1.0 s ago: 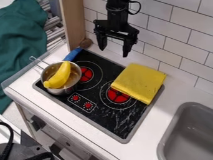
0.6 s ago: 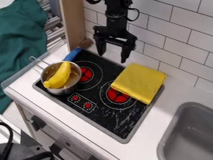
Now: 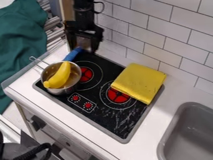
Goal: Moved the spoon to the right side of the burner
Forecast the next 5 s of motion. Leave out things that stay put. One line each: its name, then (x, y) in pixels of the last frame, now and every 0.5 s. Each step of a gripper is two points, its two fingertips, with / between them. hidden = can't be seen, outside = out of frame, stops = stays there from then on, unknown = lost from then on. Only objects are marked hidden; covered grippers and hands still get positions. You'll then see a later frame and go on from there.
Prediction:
blue-handled spoon: (77, 50) (77, 50) (77, 50) (77, 50) (77, 50) (77, 50) (77, 50) (82, 50) (91, 45) (112, 32) (124, 35)
black robot gripper: (73, 51)/(93, 53) (64, 55)/(84, 58) (61, 63)/(81, 64) (62, 64)/(80, 65) (65, 63)/(74, 64) (65, 63)/(74, 64) (65, 63)/(75, 64) (72, 63)/(82, 64) (85, 51)/(94, 53) (112, 22)/(119, 24) (125, 20)/(133, 23)

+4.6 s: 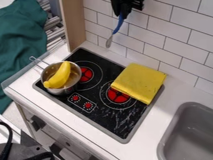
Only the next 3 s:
blue-handled spoon: (116, 30) (126, 36) (135, 43) (143, 49) (150, 54) (153, 59) (145, 67)
black robot gripper: (117, 16)/(124, 19) (127, 22)/(135, 24) (137, 27)/(145, 30) (144, 32)/(153, 34) (150, 37)/(159, 38) (150, 41)/(162, 42) (136, 43)/(161, 44)

